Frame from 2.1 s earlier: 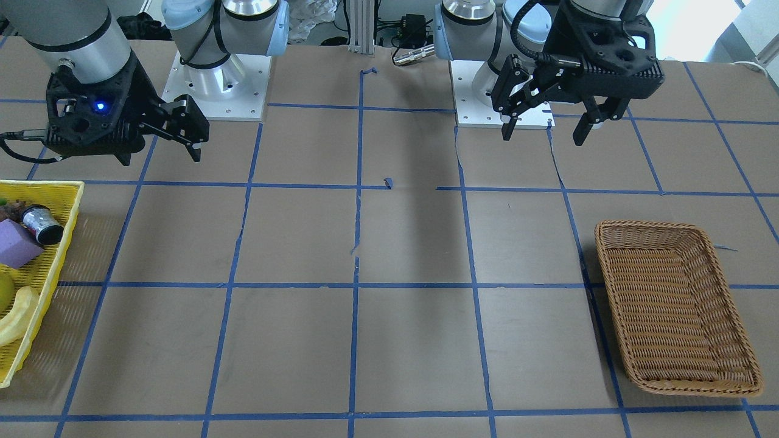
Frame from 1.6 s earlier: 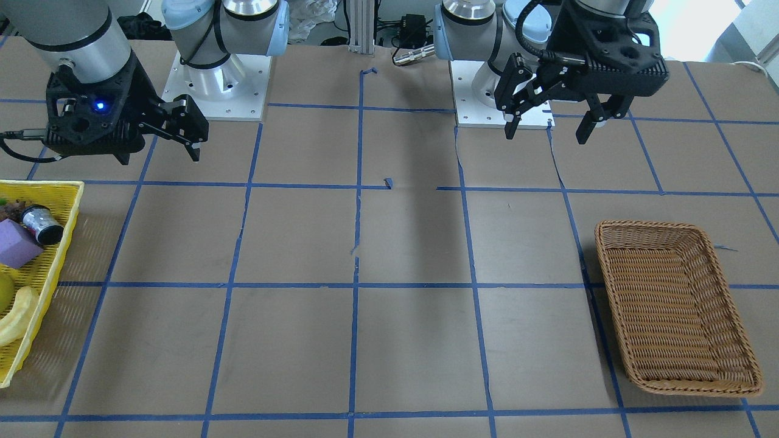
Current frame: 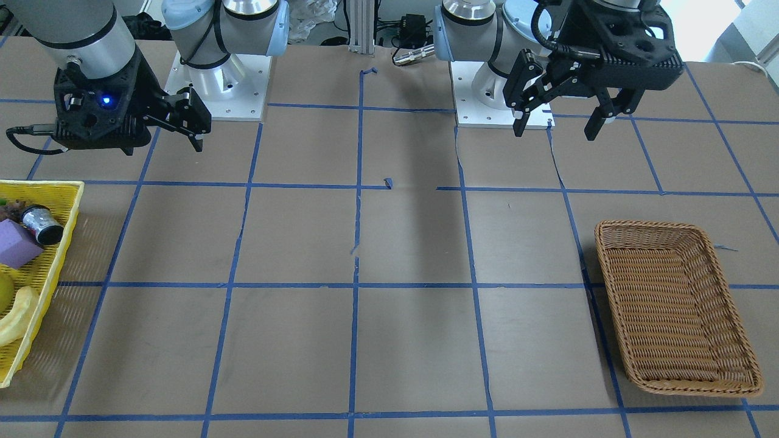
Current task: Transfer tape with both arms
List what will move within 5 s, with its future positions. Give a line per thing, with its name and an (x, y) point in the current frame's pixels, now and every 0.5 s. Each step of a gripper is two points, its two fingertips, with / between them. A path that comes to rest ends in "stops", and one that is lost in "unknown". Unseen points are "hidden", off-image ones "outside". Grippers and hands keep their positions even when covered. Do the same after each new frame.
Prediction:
yellow tape roll: (1, 292) (1, 292) (1, 292) (1, 292) (1, 292) (1, 292) (1, 292) (1, 292) (31, 289) (114, 281) (198, 273)
robot's right gripper: (197, 147)/(133, 150) (198, 147)/(135, 149) (202, 145)/(139, 149) (213, 144)/(150, 149) (99, 194)/(34, 197) outside (10, 288)/outside (20, 284)/outside outside outside (145, 297)/(131, 296)

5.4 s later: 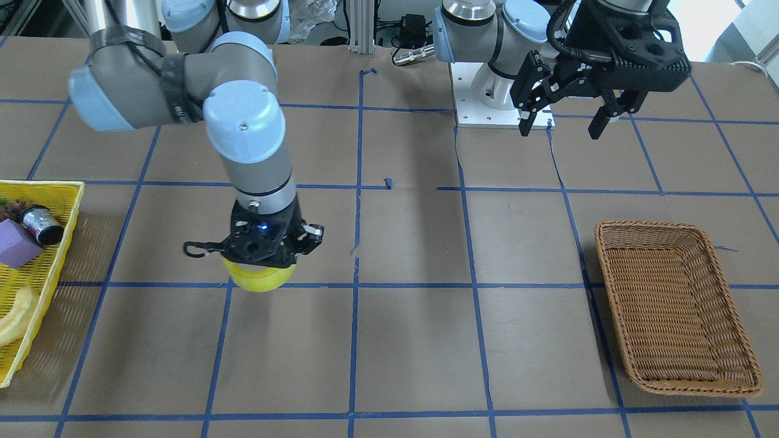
yellow tape roll: (260, 266) (336, 231) (351, 224) (357, 222) (362, 220) (362, 220) (364, 221) (417, 228) (470, 235) (541, 249) (659, 281)
robot's left gripper: (588, 135)/(525, 133) (588, 136)/(525, 133) (588, 136)/(525, 133) (577, 144)/(516, 141) (476, 180)/(429, 192) (411, 191)/(373, 206) (401, 201)/(367, 217) (383, 214)/(368, 220) (428, 228)/(418, 230) (585, 251)/(573, 249) (692, 289)/(681, 285)
robot's right gripper: (291, 259)/(279, 258) (368, 225)/(358, 224) (388, 221)/(373, 219) (383, 234)/(340, 229) (263, 223)/(210, 219) (231, 182)/(175, 178) (226, 174)/(168, 170) (223, 167)/(163, 165) (223, 156)/(161, 154) stops

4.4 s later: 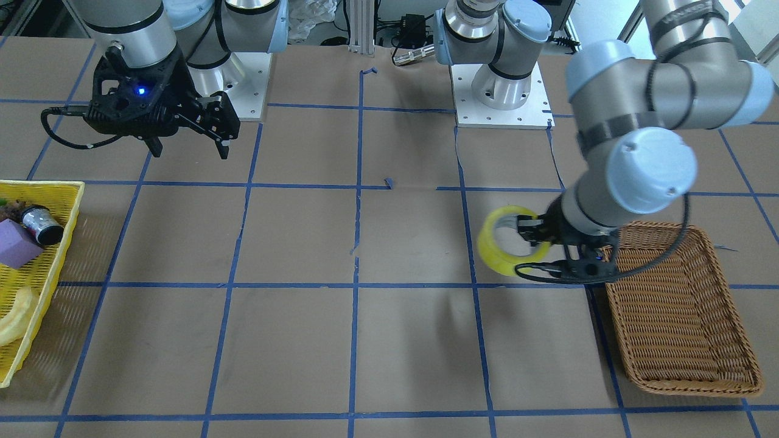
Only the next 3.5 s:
yellow tape roll: (511, 241) (641, 275) (659, 286) (660, 294) stops
robot's left gripper: (545, 242)/(534, 241) (680, 283)/(668, 279) (692, 295)/(681, 292) (706, 274)/(660, 264) (649, 186)/(593, 184) (587, 129)/(526, 130) (565, 144)/(506, 145) (564, 145)/(505, 148)

